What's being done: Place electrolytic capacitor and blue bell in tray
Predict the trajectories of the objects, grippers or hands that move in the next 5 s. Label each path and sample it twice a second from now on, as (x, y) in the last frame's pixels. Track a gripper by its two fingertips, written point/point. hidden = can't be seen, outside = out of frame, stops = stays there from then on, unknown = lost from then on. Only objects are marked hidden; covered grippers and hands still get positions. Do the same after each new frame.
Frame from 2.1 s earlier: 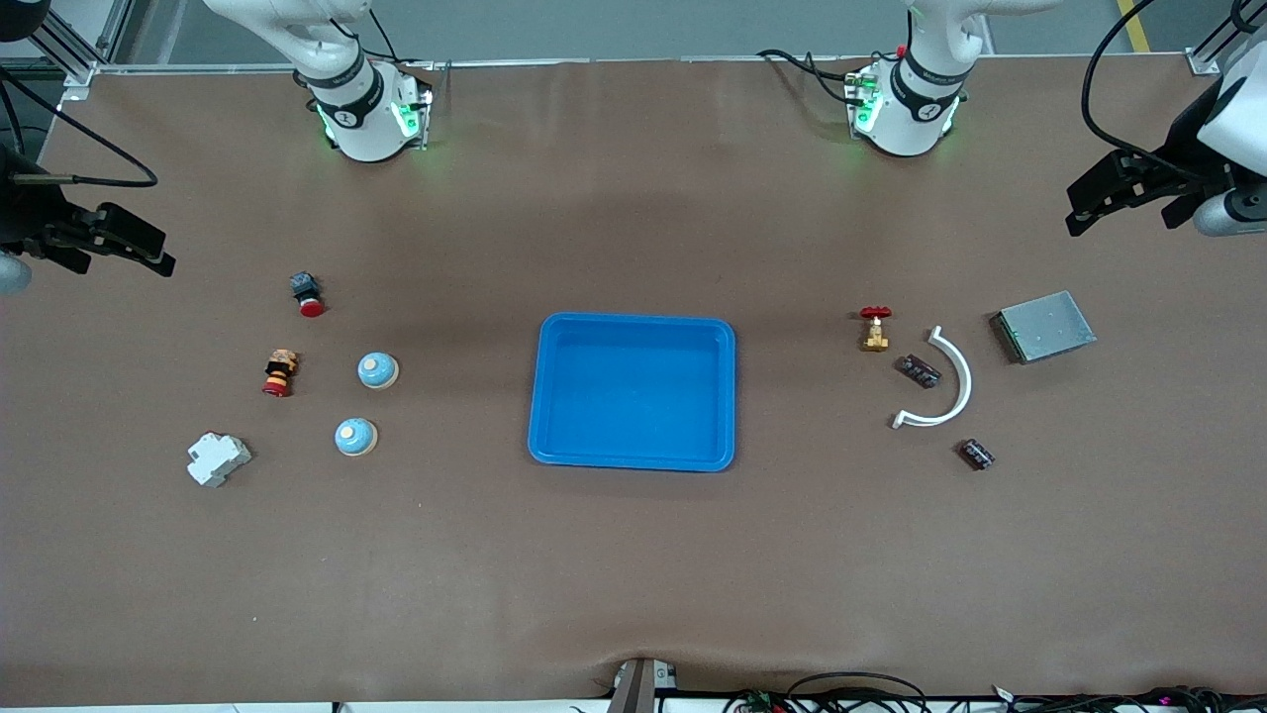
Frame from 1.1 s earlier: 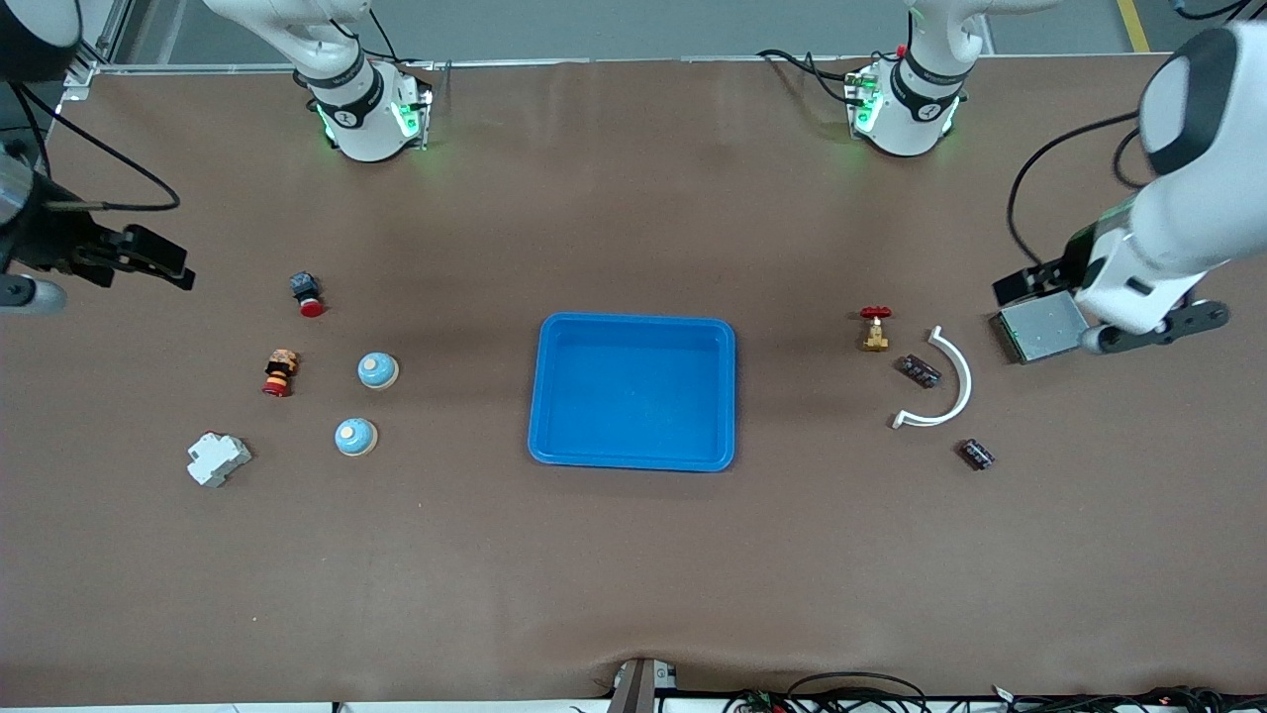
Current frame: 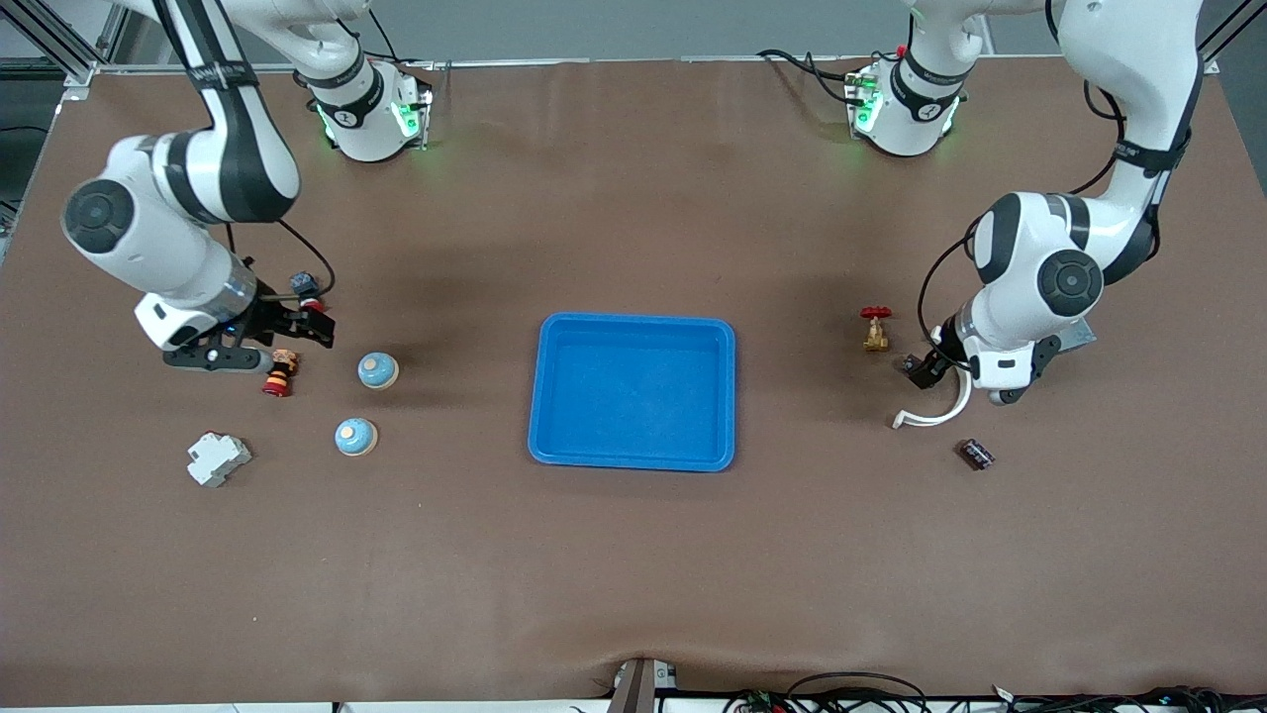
blue bell: (376, 368) (376, 368) (376, 368) (376, 368) (376, 368) (376, 368) (399, 367) (429, 365) (461, 362) (536, 349) (570, 355)
black electrolytic capacitor: (919, 370) (919, 370) (918, 372) (901, 378) (807, 376) (717, 361) (697, 356) stops
robot's left gripper: (916, 377)/(946, 340) (920, 387)/(943, 355) (917, 386)/(929, 370) (908, 390)/(917, 377) (812, 388)/(818, 372) (710, 370)/(716, 355) (694, 361)/(700, 346) (692, 391)/(705, 355) (790, 435)/(804, 380) (918, 449)/(944, 397) (972, 455)/(1002, 408)
robot's right gripper: (274, 341)/(330, 343) (320, 361)/(371, 363) (338, 374)/(386, 376) (349, 372)/(397, 373) (352, 372)/(399, 372) (356, 372)/(397, 372) (358, 373)/(392, 374) (364, 370)/(401, 376) (446, 355)/(482, 367) (521, 341)/(553, 356) (557, 345)/(587, 360)

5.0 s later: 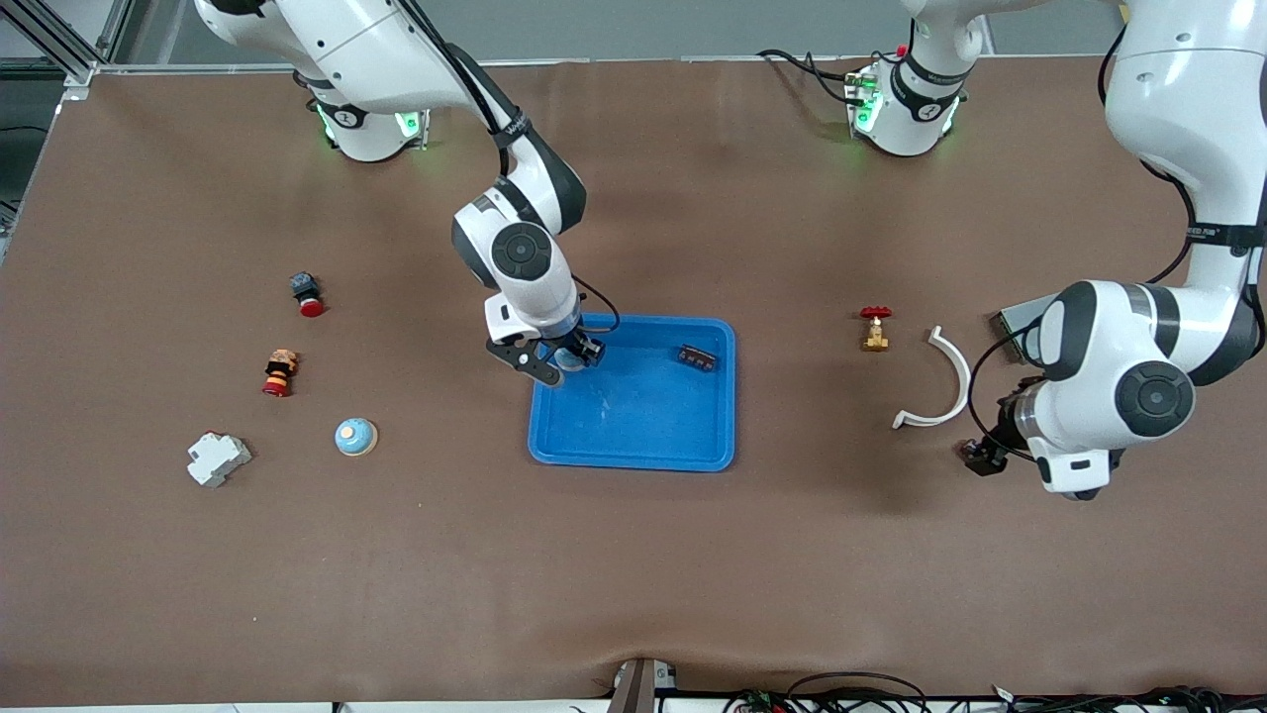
black electrolytic capacitor: (976, 454) (976, 454) (976, 454) (973, 456) (965, 461) (857, 449) (739, 417) (704, 411) (693, 420) (688, 428) (694, 420)
robot's left gripper: (971, 454)/(1001, 407) (966, 468)/(993, 423) (974, 467)/(1000, 426) (976, 467)/(990, 443) (960, 471)/(968, 455) (852, 456)/(859, 438) (738, 424)/(743, 406) (691, 404)/(695, 386) (694, 428)/(698, 408) (682, 449)/(698, 405) (780, 476)/(810, 425)
robot's right gripper: (557, 344)/(587, 360) (566, 354)/(596, 369) (570, 356)/(599, 372) (571, 352)/(613, 373) (569, 356)/(617, 374) (494, 394)/(548, 402) (391, 415)/(448, 415) (344, 424)/(399, 419) (306, 431)/(361, 425) (315, 434)/(369, 427) (326, 430)/(378, 424)

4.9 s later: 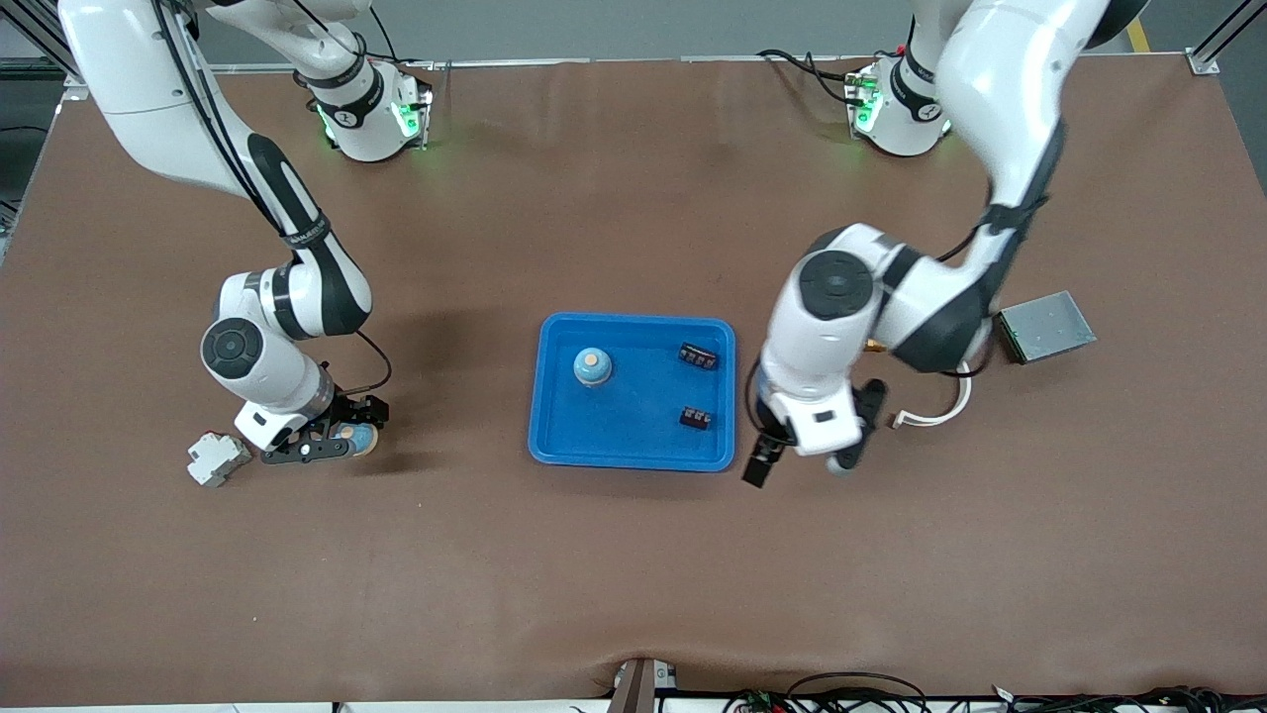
blue bell: (356, 436) (356, 436) (358, 436) (391, 433) (430, 430) (468, 426) (520, 422) (560, 415) (576, 416) stops
robot's left gripper: (756, 478)/(781, 427) (917, 427)/(974, 389) (1071, 348)/(1156, 330) (1111, 271)/(1200, 255) (1124, 230)/(1212, 218) (1118, 236)/(1207, 227) (1115, 241)/(1204, 232) (1113, 235)/(1202, 226) (1111, 234)/(1200, 226) (1105, 235)/(1193, 227) (1095, 235)/(1181, 227)
robot's right gripper: (326, 430)/(378, 424) (328, 433)/(380, 426) (331, 434)/(382, 428) (342, 436)/(378, 433) (377, 433)/(413, 434) (449, 419)/(484, 428) (510, 412)/(544, 425) (548, 399)/(580, 416) (568, 397)/(598, 415) stops

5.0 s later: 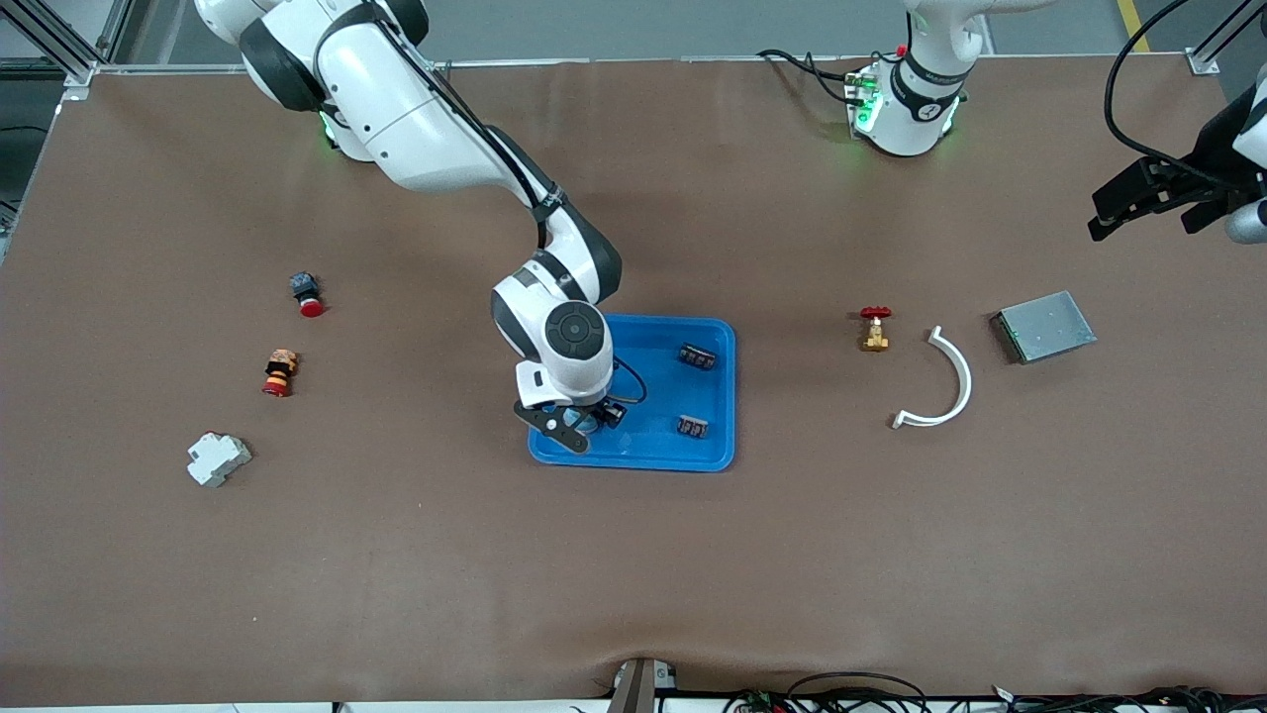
robot's right gripper: (571, 401)/(601, 419) (569, 407)/(600, 426) (562, 401)/(605, 426) (563, 398)/(609, 423) (503, 410)/(555, 434) (371, 422)/(434, 433) (235, 416)/(304, 417) (169, 377)/(242, 378) (125, 343)/(202, 346) (55, 310)/(136, 315) (65, 306)/(142, 310)

